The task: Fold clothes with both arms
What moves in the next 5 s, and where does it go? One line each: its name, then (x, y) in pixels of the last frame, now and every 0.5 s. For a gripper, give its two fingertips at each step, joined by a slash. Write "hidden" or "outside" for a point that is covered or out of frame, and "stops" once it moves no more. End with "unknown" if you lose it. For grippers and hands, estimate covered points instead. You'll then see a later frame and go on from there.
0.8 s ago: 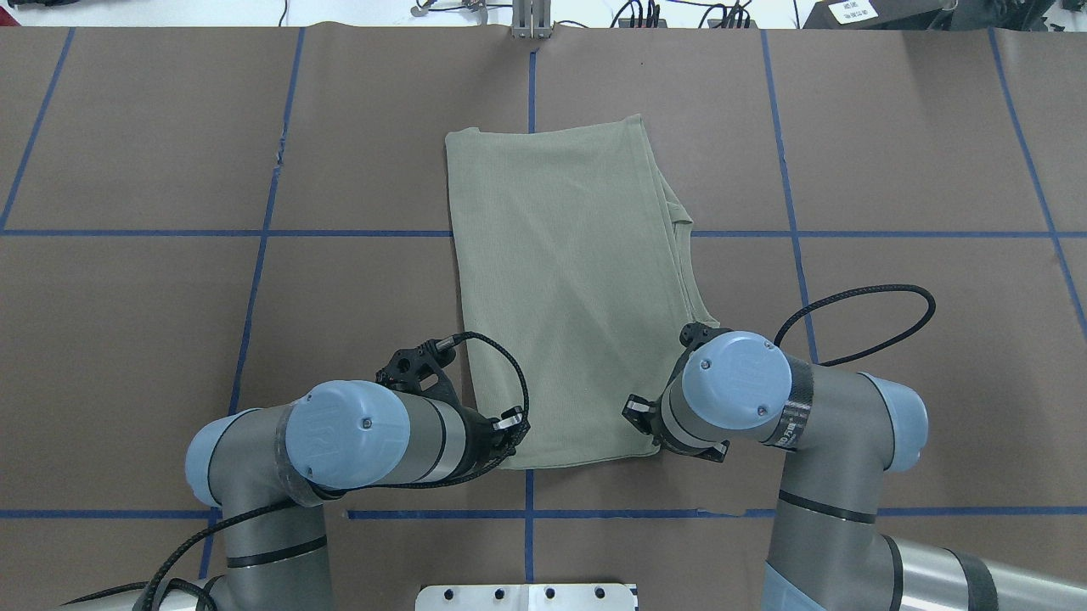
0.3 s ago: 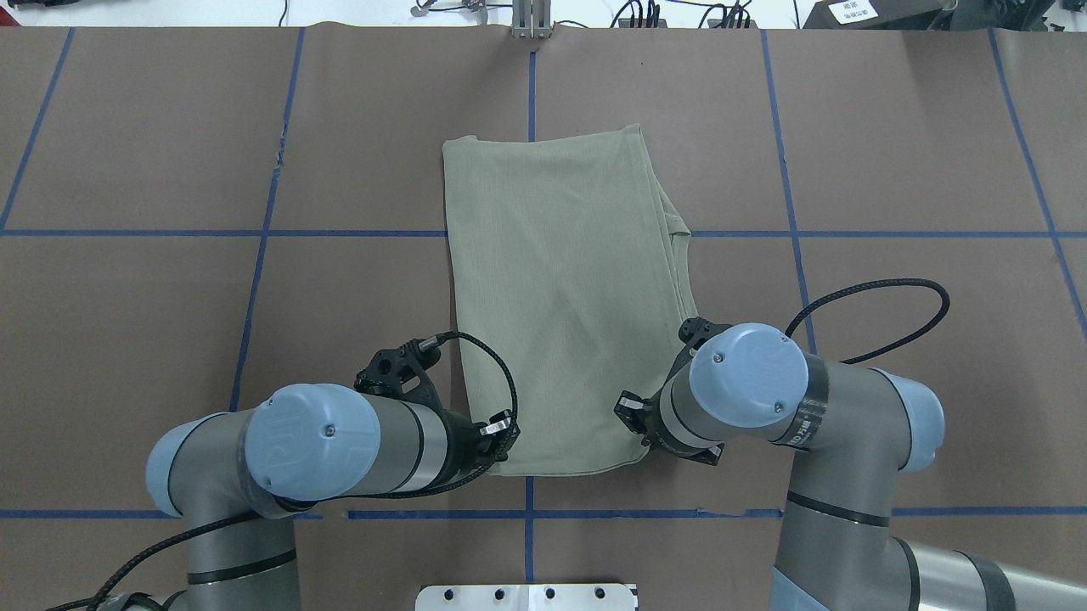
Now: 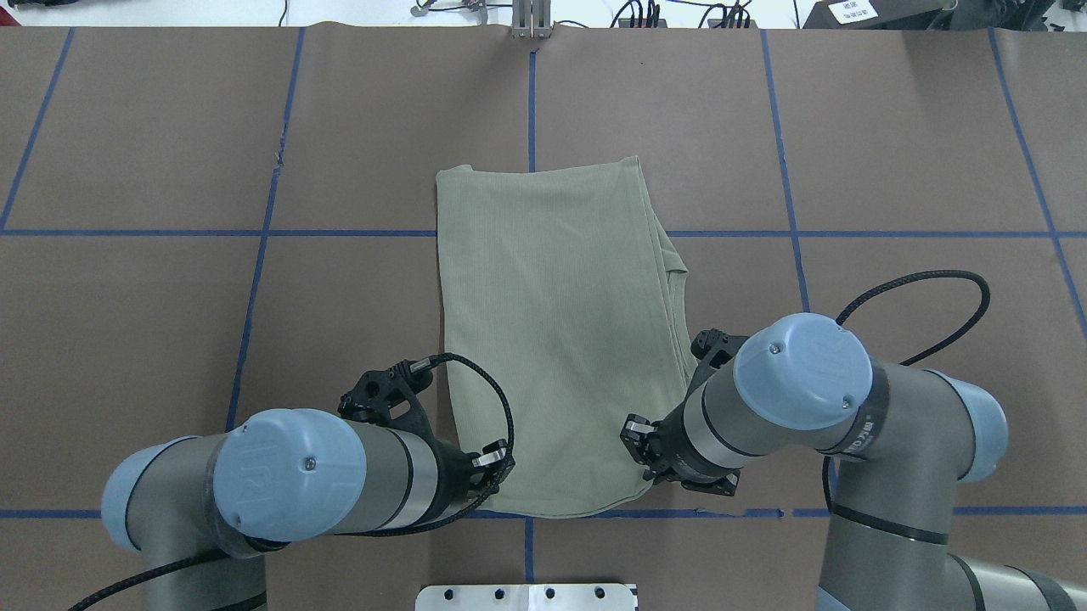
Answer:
sage green shirt: (564, 339) (566, 357) (565, 312) (563, 299) (562, 288) (562, 282) (562, 276) stops
robot's left gripper: (489, 482)/(493, 480) (484, 505)/(488, 503) (464, 391)/(467, 389) (471, 311)/(474, 309) (470, 260)/(473, 258) (471, 204)/(475, 202) (407, 146)/(448, 126) (347, 155)/(407, 135) (144, 113)/(213, 115) outside outside
robot's right gripper: (650, 471)/(653, 473) (655, 481)/(658, 483) (635, 352)/(637, 354) (618, 255)/(621, 256) (622, 224)/(625, 225) (614, 210)/(617, 212) (610, 166)/(649, 195) (610, 151)/(663, 182) (790, 127)/(855, 130) (1032, 146)/outside outside

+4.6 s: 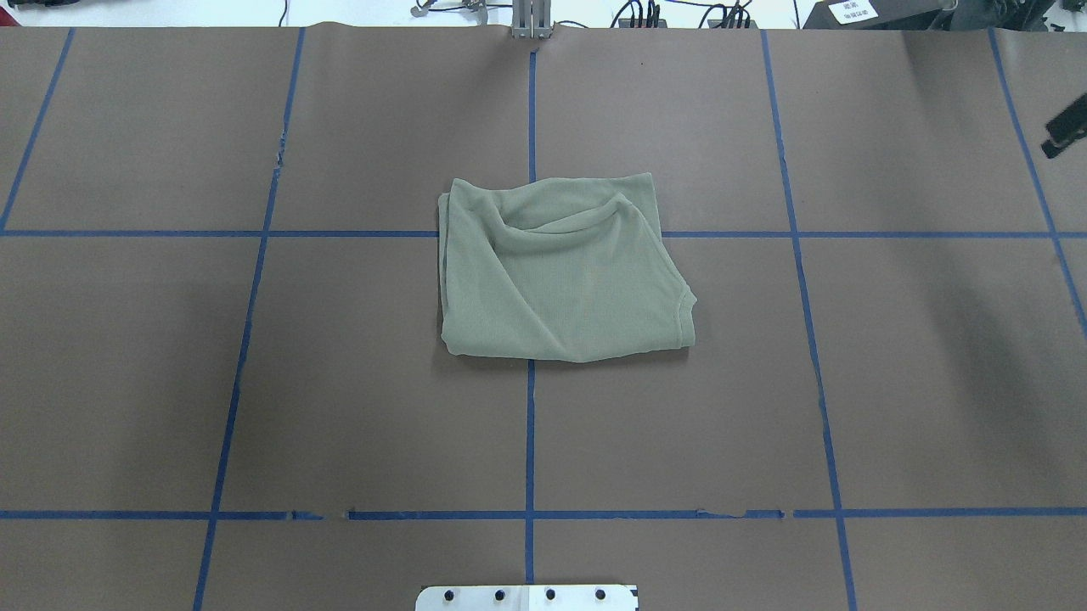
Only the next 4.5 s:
robot's right gripper: (1082, 160)/outside outside outside outside outside outside outside outside stops

